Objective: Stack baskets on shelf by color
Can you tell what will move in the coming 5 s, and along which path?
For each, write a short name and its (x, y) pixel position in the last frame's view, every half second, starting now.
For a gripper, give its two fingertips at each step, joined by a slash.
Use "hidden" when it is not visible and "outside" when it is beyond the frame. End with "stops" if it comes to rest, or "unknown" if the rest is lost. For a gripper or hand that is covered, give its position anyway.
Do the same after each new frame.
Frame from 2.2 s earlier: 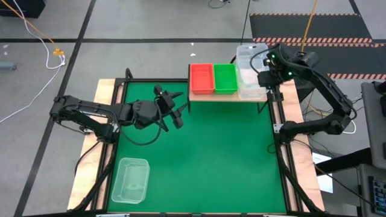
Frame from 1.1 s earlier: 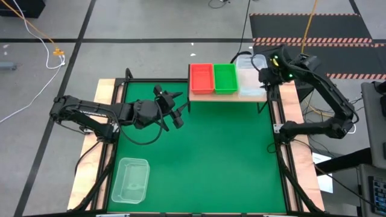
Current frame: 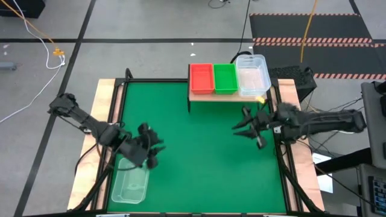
clear plastic basket: (131, 180) (131, 180) (131, 180) (131, 180) (131, 180) (131, 180) (131, 180) (131, 180) (136, 178) (159, 161) (182, 143)
robot's left gripper: (166, 140)/(167, 146) (148, 178)/(149, 183) (140, 205)/(142, 209) (134, 210)/(141, 216) outside (142, 215)/outside (137, 207)/(137, 208) (136, 201)/(139, 207) (149, 194)/(151, 196) (184, 165)/(186, 168) (177, 166)/(177, 167)
robot's right gripper: (235, 129)/(233, 124) (221, 159)/(220, 157) (215, 164)/(214, 163) (212, 156)/(210, 151) (212, 156)/(210, 152) (212, 156)/(210, 152) (212, 156)/(210, 152) (212, 157)/(210, 152) (212, 157)/(210, 152) (212, 157)/(210, 152) (210, 145)/(209, 141)

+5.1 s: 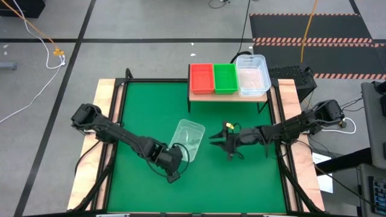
clear plastic basket: (186, 140) (187, 140) (187, 141) (187, 143) (186, 143) (186, 143) (187, 140) (189, 148) (197, 150) (199, 151) (200, 151)
robot's left gripper: (176, 167)/(176, 168) (176, 163)/(177, 163) (173, 162)/(173, 163) (170, 161)/(170, 161) (161, 151)/(162, 151) (162, 147)/(163, 148) stops
robot's right gripper: (209, 142)/(209, 138) (203, 122)/(203, 118) (198, 121)/(199, 116) (207, 158)/(206, 156) (207, 142)/(205, 141) (205, 132)/(204, 131) (204, 137)/(202, 136) (206, 159)/(206, 159) (207, 162)/(207, 161) (219, 165)/(214, 158) (222, 153)/(216, 148)

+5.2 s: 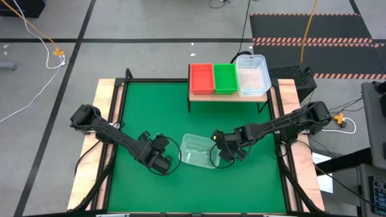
clear plastic basket: (201, 151) (210, 141) (229, 98) (240, 76) (249, 63) (253, 66) (252, 70) (252, 75) (253, 69) stops
robot's right gripper: (222, 151)/(217, 148) (229, 151)/(229, 151) (243, 120)/(243, 120) (256, 77)/(256, 77) (263, 80)/(263, 80) (264, 86)/(264, 86) (260, 89)/(260, 89) (261, 89)/(261, 84) (262, 87)/(263, 80) (257, 84)/(258, 78) (256, 85)/(256, 79)

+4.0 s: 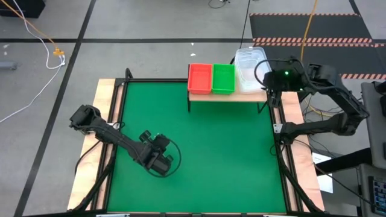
robot's left gripper: (163, 143)/(163, 143) (164, 141)/(164, 142) (163, 142)/(164, 143) (163, 142)/(164, 143) (163, 142)/(164, 143) (163, 142)/(164, 143) (173, 135)/(174, 136) (205, 134)/(205, 134) (169, 114)/(169, 114) (153, 112)/(153, 112) (151, 115)/(151, 115)
robot's right gripper: (262, 87)/(263, 80) (257, 84)/(258, 78) (256, 85)/(256, 79) (254, 85)/(254, 82) (253, 88)/(253, 85) (248, 80)/(249, 77) (233, 99)/(233, 95) (221, 135)/(221, 134) (229, 123)/(229, 123) (241, 123)/(241, 123) (243, 125)/(243, 125)

